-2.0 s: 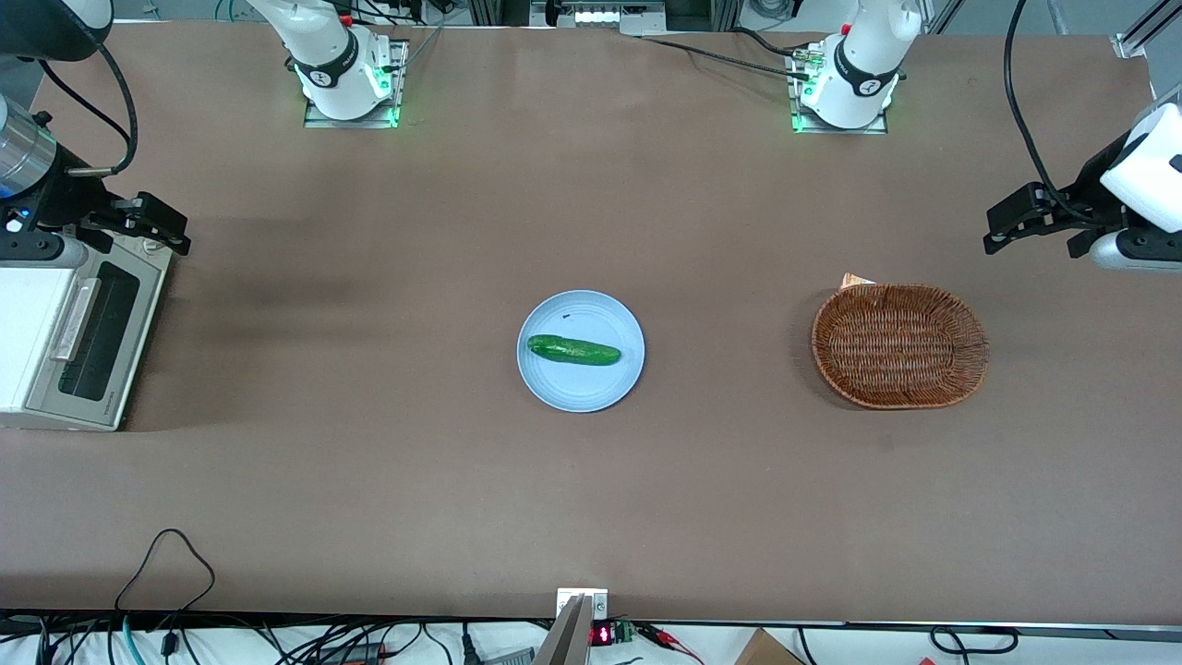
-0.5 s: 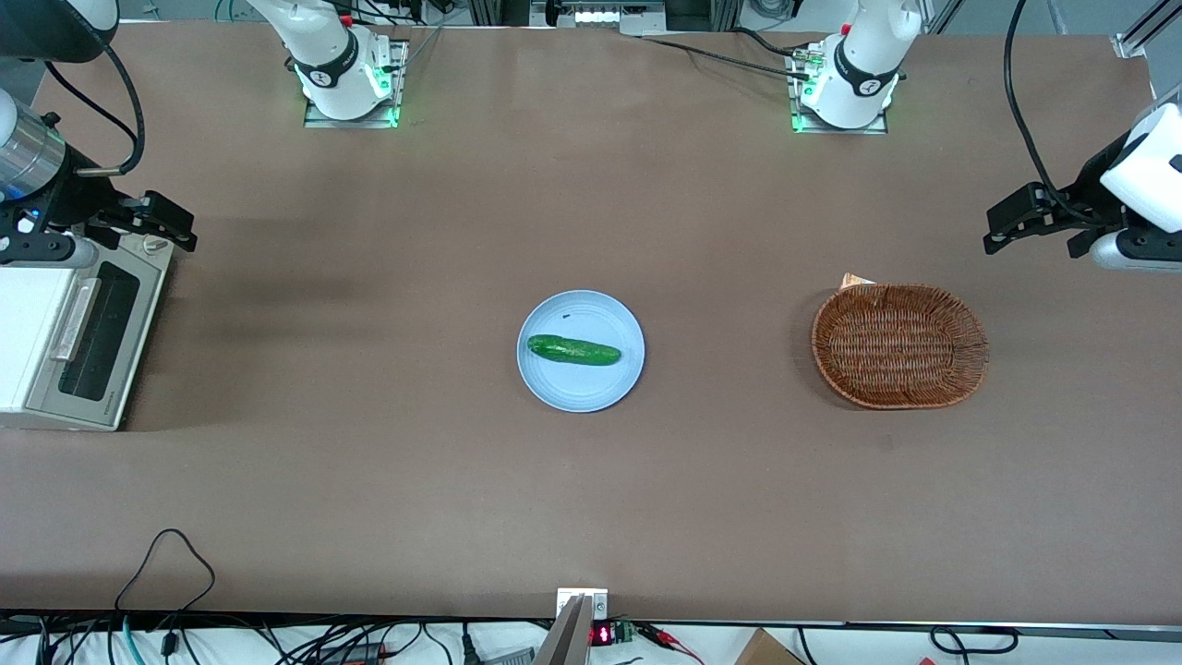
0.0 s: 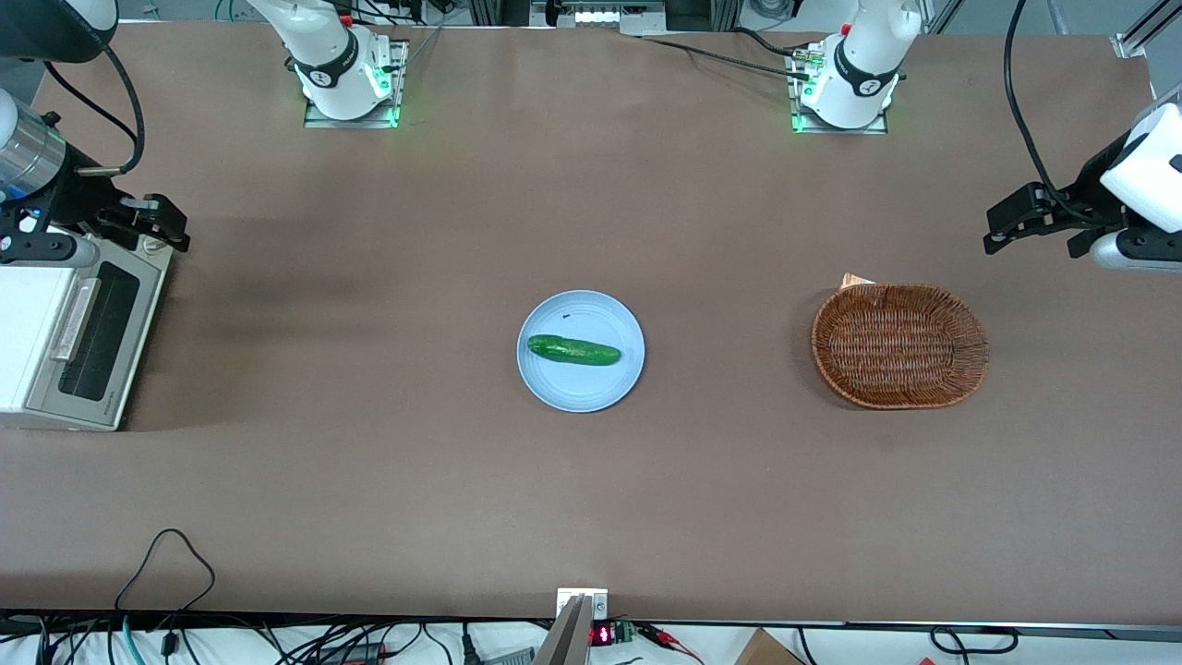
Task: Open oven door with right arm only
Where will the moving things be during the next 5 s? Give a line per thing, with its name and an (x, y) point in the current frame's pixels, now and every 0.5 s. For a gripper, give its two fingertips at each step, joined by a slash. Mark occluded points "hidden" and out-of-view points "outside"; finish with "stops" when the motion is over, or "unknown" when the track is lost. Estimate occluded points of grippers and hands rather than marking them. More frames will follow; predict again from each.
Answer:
left gripper: (185, 249)/(188, 238) (165, 249)/(170, 237) (164, 253)/(170, 242) (145, 274)/(148, 261) (99, 313)/(102, 302) (85, 317)/(90, 307) (72, 321)/(78, 312) (73, 321)/(79, 312) (78, 321)/(83, 312) (89, 321)/(94, 312) (103, 321)/(109, 312)

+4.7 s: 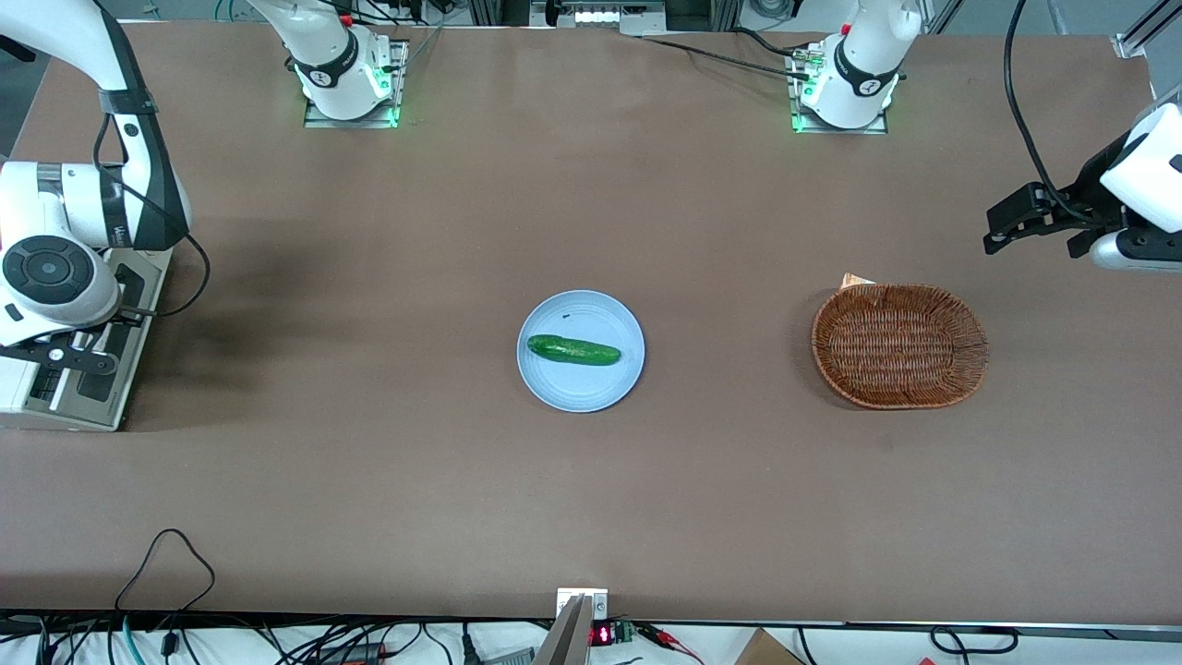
oven door with glass window: (113, 332) (118, 332) (131, 333) (143, 334) (158, 339) (166, 343) (175, 347) stops
left gripper: (98, 321)/(103, 312) (107, 321)/(113, 312) (129, 324)/(135, 315) (152, 328)/(157, 318) (181, 337)/(186, 328) (196, 345)/(201, 336) (209, 352)/(215, 343) (215, 351)/(220, 342) (220, 349)/(225, 340) (225, 348)/(230, 338) (227, 329)/(232, 319)

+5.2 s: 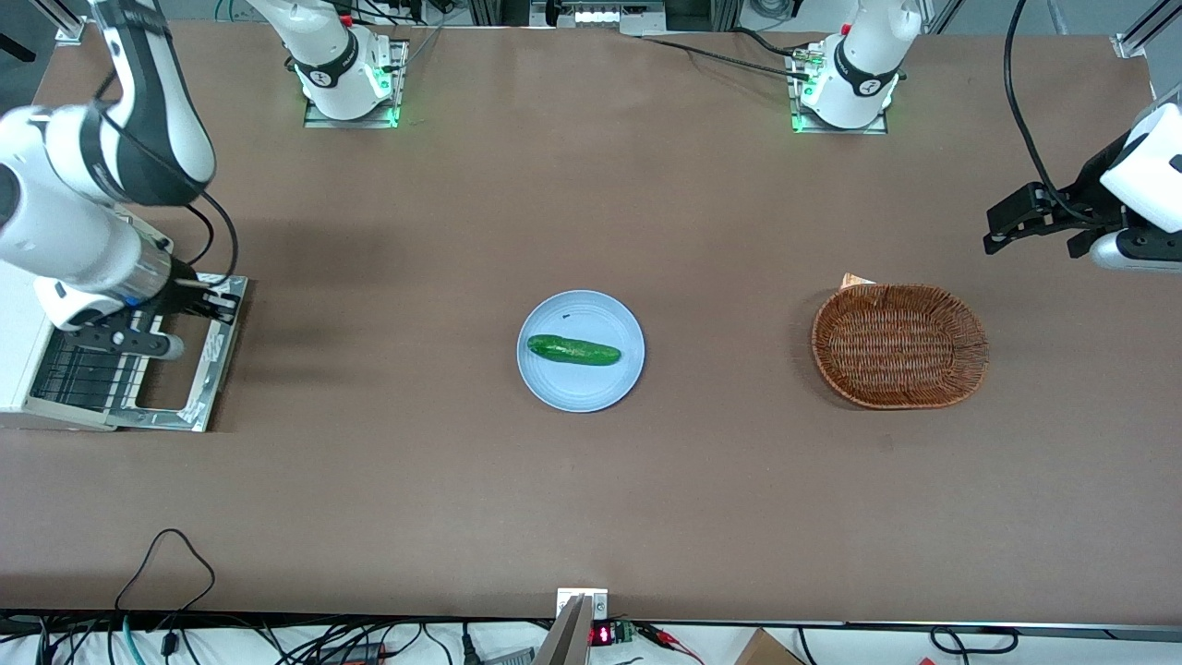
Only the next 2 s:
left gripper: (227, 320)/(233, 308) (194, 289)/(198, 278) (196, 274)/(199, 263) (196, 263)/(200, 251) (196, 257)/(200, 244)

